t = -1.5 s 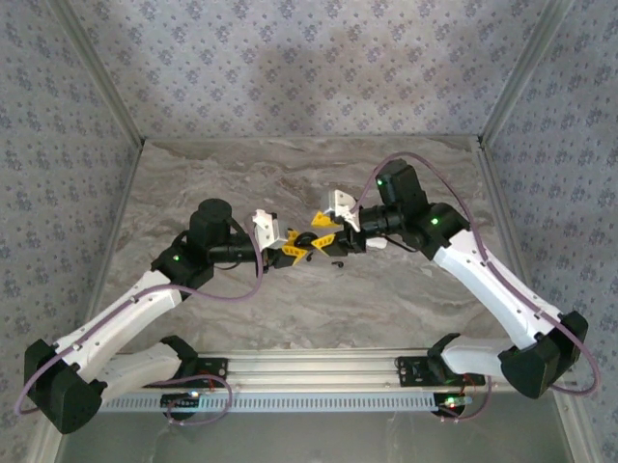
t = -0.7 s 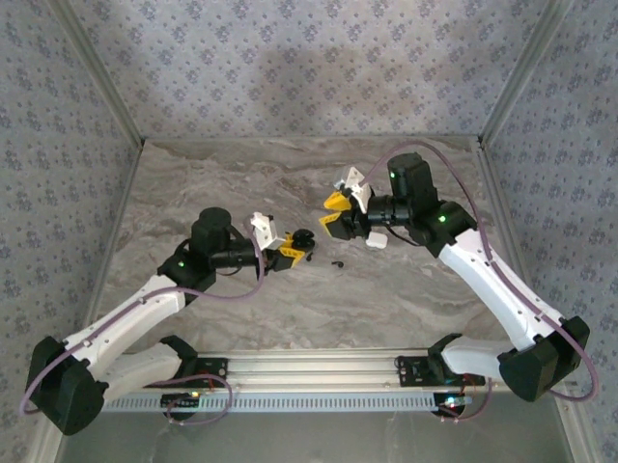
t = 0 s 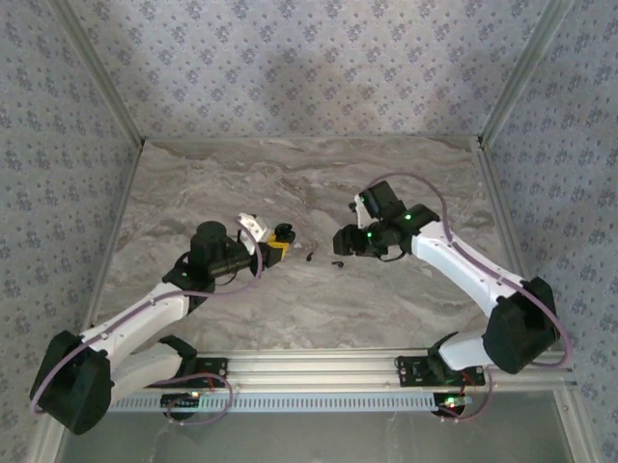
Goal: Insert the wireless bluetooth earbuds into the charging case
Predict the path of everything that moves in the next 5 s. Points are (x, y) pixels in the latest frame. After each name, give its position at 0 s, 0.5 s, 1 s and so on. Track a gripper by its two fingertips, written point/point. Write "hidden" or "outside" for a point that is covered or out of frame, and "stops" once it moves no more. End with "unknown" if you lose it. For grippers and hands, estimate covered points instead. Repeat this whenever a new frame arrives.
black charging case: (284, 234) (282, 233) (280, 232) (278, 231) (277, 230) (277, 230) (277, 230) (277, 230) (283, 232) (289, 234) (313, 231)
robot's left gripper: (284, 241)/(287, 244) (281, 239)/(284, 243) (279, 238)/(282, 241) (278, 237)/(281, 240) (277, 236)/(280, 240) (277, 236)/(280, 240) (277, 236)/(280, 240) (277, 236)/(280, 240) (277, 238)/(280, 241) (285, 240)/(289, 243) (314, 239)/(316, 242)
robot's right gripper: (337, 249)/(352, 250) (336, 269)/(352, 273) (329, 264)/(343, 268) (325, 250)/(338, 255) (329, 244)/(343, 246) (331, 256)/(344, 257) (332, 259)/(342, 260) (334, 259)/(342, 260) (335, 259)/(341, 259) (340, 245)/(345, 246) (348, 224)/(354, 224)

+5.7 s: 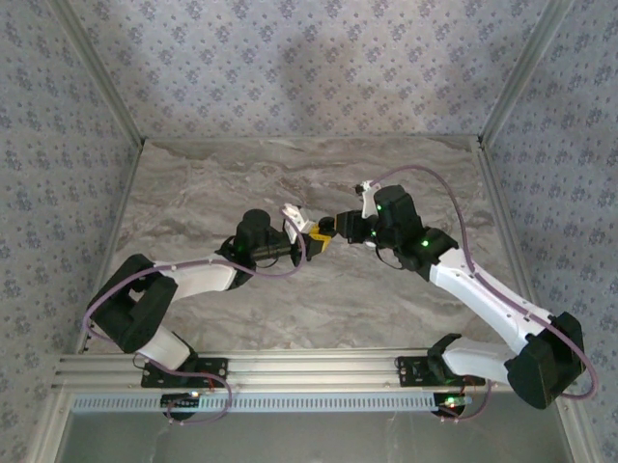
robot's right gripper: (337, 219)/(342, 219) (334, 218)/(339, 218) (332, 219)/(337, 219) (328, 221)/(334, 219) (325, 221)/(334, 219) (321, 223)/(333, 221) (325, 216)/(340, 213) (339, 210)/(347, 210) (332, 210)/(339, 211) (331, 212)/(336, 213) (328, 216)/(338, 218)

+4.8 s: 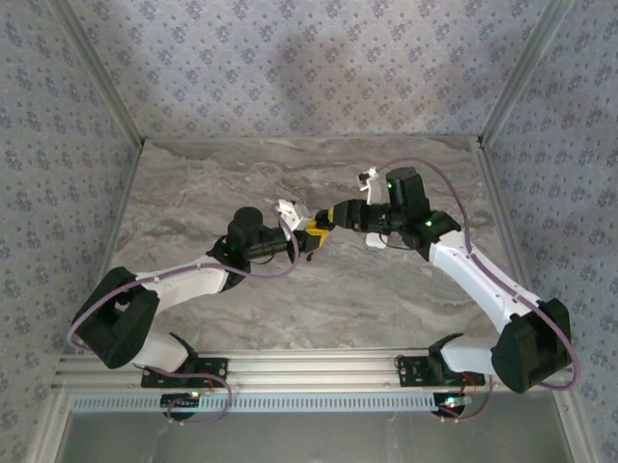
black charging case: (324, 221) (324, 222) (324, 223) (324, 225) (324, 226) (312, 225) (297, 223) (283, 222) (269, 222) (256, 223) (242, 224)
black earbud: (328, 224) (328, 225) (328, 226) (328, 228) (327, 228) (316, 227) (302, 225) (288, 223) (274, 223) (261, 223) (247, 224)
robot's left gripper: (324, 227)/(327, 231) (323, 227)/(325, 232) (323, 231)/(325, 235) (323, 231)/(325, 235) (323, 231)/(325, 236) (322, 232)/(325, 236) (322, 231)/(324, 235) (286, 226)/(289, 229) (258, 231)/(262, 233) (246, 231)/(250, 233) (242, 231)/(247, 233)
robot's right gripper: (329, 215)/(336, 216) (337, 216)/(345, 219) (335, 216)/(341, 218) (332, 219)/(336, 221) (332, 221)/(335, 222) (330, 226)/(336, 228) (331, 217)/(338, 219) (332, 225)/(344, 227) (307, 239)/(317, 236) (311, 250)/(306, 236) (310, 259)/(300, 248)

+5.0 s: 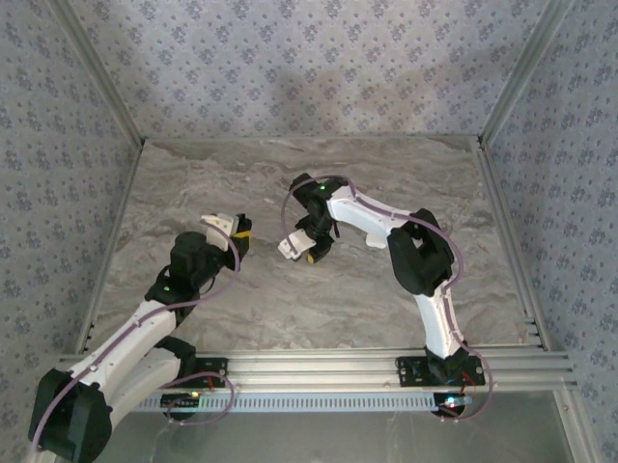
black charging case: (242, 224) (242, 225) (243, 225) (245, 224) (247, 223) (276, 216) (309, 206) (317, 202) (317, 204) stops
black earbud: (247, 224) (246, 225) (247, 225) (250, 224) (252, 223) (281, 217) (314, 208) hidden hidden hidden hidden
black earbud: hidden hidden hidden hidden hidden (318, 207) (324, 195) (320, 194) (317, 197) stops
robot's left gripper: (242, 231)/(246, 233) (241, 232)/(246, 234) (240, 231)/(245, 233) (240, 231)/(245, 232) (245, 231)/(249, 233) (275, 227)/(278, 229) (314, 210)/(317, 213) (319, 208)/(322, 212) (319, 209)/(322, 213) (319, 214)/(322, 218) (318, 215)/(321, 219)
robot's right gripper: (310, 259)/(300, 249) (314, 261)/(307, 253) (313, 260)/(307, 254) (311, 258)/(307, 255) (303, 254)/(301, 250) (314, 218)/(316, 214) (326, 198)/(328, 194) (319, 199)/(322, 195) (316, 202)/(319, 198) (316, 207)/(319, 203) (316, 209)/(321, 204)

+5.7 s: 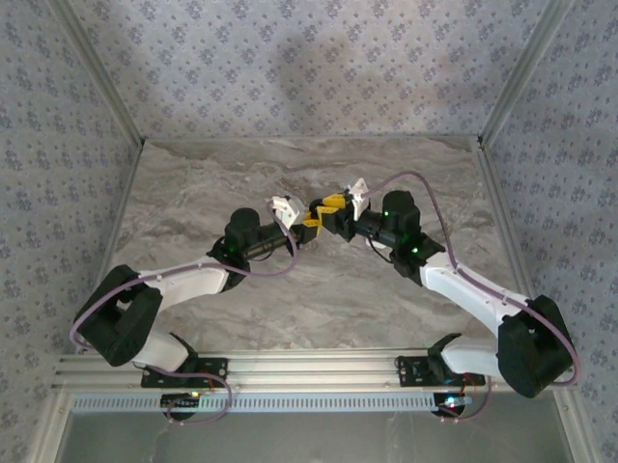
black charging case: (319, 209) (317, 213) (318, 218) (320, 223) (319, 223) (319, 224) (318, 224) (317, 224) (314, 221) (309, 215) (304, 212)
black earbud: hidden hidden (322, 218) hidden hidden hidden hidden hidden hidden (313, 217) (309, 214)
black earbud: (319, 204) (317, 210) (316, 213) hidden hidden hidden hidden hidden (346, 248) (395, 263) (410, 258)
robot's left gripper: (319, 215)/(322, 219) (317, 217)/(320, 221) (317, 224)/(319, 229) (319, 228)/(321, 232) (318, 228)/(320, 233) (318, 230)/(320, 234) (317, 230)/(319, 235) (316, 230)/(319, 234) (315, 230)/(318, 234) (306, 220)/(309, 224) (303, 219)/(306, 222)
robot's right gripper: (318, 209)/(324, 202) (326, 195)/(335, 189) (328, 206)/(338, 204) (318, 219)/(328, 216) (314, 221)/(325, 218) (312, 226)/(322, 223) (315, 226)/(320, 224) (318, 227)/(320, 226) (318, 232)/(325, 230) (342, 239)/(353, 239) (396, 251)/(414, 258)

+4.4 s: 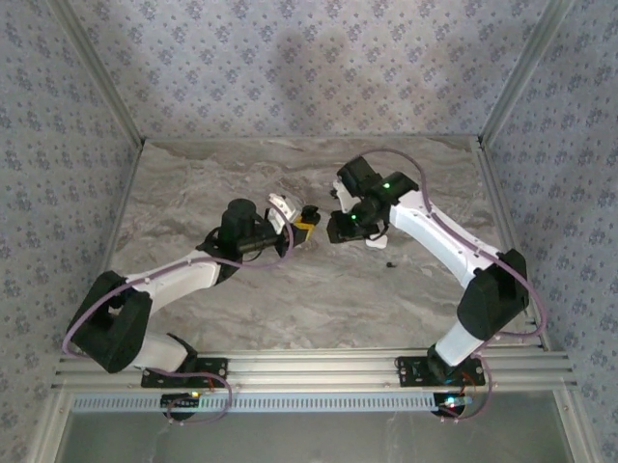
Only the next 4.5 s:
black earbud: (390, 264) (410, 258) (410, 258) (410, 258) (410, 258) (411, 261) (411, 263) (411, 262) (413, 262) (408, 257)
robot's right gripper: (334, 238)/(343, 237) (390, 250)/(408, 256) (396, 241)/(411, 247) (396, 244)/(407, 248) (394, 253)/(404, 256) (402, 261)/(415, 266) (409, 256)/(421, 258) (406, 261)/(416, 262) (410, 261)/(415, 262) (405, 253)/(410, 254)

